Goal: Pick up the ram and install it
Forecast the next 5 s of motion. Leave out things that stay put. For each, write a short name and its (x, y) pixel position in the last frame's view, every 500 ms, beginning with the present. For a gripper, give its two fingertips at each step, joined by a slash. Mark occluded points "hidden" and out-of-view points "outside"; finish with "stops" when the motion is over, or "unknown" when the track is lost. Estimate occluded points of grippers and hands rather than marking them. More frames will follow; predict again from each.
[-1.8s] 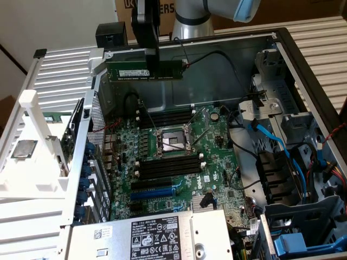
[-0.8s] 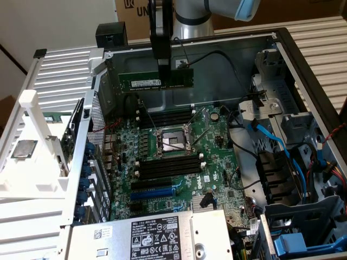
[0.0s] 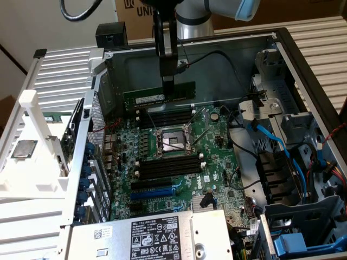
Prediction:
green RAM stick: (159, 96) (160, 99) (160, 101) (160, 101) (161, 101) (161, 100) (162, 100) (162, 101) (162, 102) (163, 106) (164, 110)
black robot gripper: (169, 95)/(169, 92) (169, 98)/(169, 95) (169, 100)/(169, 96) (169, 100)/(169, 96) (170, 99)/(170, 96) (171, 99)/(171, 96) (171, 99)/(171, 96) (171, 100)/(171, 96) (172, 101)/(172, 98) (172, 105)/(172, 102) (173, 108)/(173, 105)

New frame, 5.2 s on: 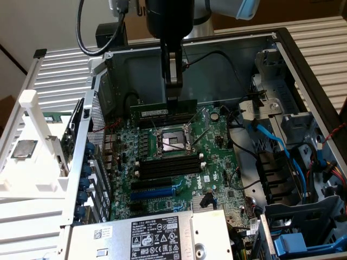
green RAM stick: (164, 111) (165, 119) (167, 129) (168, 136) (168, 139) (168, 141) (168, 143) (169, 146) (169, 148) (169, 150) (170, 151)
black robot gripper: (173, 110)/(173, 107) (175, 118)/(175, 114) (175, 128)/(175, 125) (176, 135)/(176, 132) (176, 139)/(176, 136) (177, 140)/(177, 137) (177, 143)/(177, 139) (177, 146)/(177, 142) (178, 148)/(178, 144) (178, 149)/(178, 146) (178, 151)/(178, 148)

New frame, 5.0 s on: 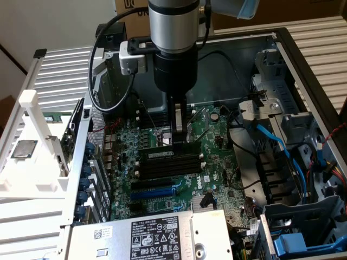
green RAM stick: (170, 151) (170, 153) (170, 156) (170, 158) (170, 159) stops
black robot gripper: (178, 151)/(178, 148) (178, 153)/(178, 150) (178, 156)/(178, 152) (178, 158)/(178, 155) (178, 159)/(178, 155) stops

